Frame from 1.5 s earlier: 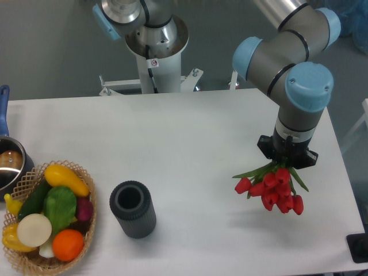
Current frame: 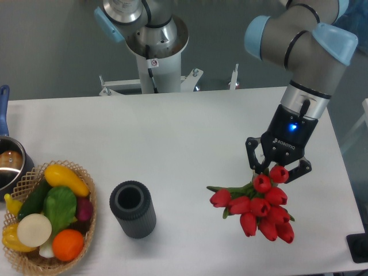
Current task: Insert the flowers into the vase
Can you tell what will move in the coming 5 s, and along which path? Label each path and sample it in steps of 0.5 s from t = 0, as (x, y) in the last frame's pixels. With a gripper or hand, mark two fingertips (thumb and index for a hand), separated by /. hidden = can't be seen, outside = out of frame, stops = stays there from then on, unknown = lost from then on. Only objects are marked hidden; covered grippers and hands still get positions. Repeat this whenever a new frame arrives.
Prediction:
red tulip bouquet: (258, 204) (251, 199) (234, 185) (209, 167) (166, 158) (145, 155) (128, 153) (118, 155) (118, 165) (117, 174) (119, 183)
gripper: (258, 192)/(258, 192) (265, 198)/(265, 198) (236, 187)/(236, 187) (214, 172)/(214, 172) (167, 170)/(167, 170) (133, 157)/(133, 157) (124, 160)/(124, 160) (125, 169)/(125, 169) (122, 181)/(121, 179) (120, 185)/(119, 183) (125, 194)/(123, 191)

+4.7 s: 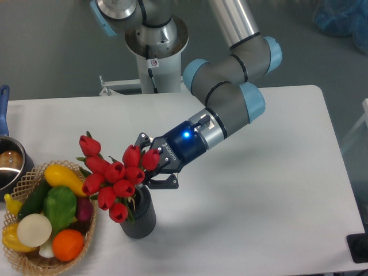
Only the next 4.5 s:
red tulip bouquet: (117, 177) (120, 186) (120, 187) (120, 188) (123, 192) (126, 193) (126, 193) (126, 193) (114, 175) (103, 158)
dark ribbed vase: (133, 209) (133, 209) (133, 209) (133, 209) (133, 209) (133, 209) (133, 209) (133, 209) (124, 195) (116, 182)
human hand: outside outside outside outside outside outside outside (119, 240)/(162, 217) (112, 222)/(150, 202) (105, 204)/(139, 186)
gripper: (121, 187)/(120, 184) (126, 196)/(124, 193) (127, 197)/(123, 192) (128, 199)/(122, 189) (136, 205)/(119, 177) (147, 205)/(127, 174) (190, 187)/(164, 160) (253, 162)/(220, 145) (302, 141)/(265, 131) (326, 138)/(292, 129)

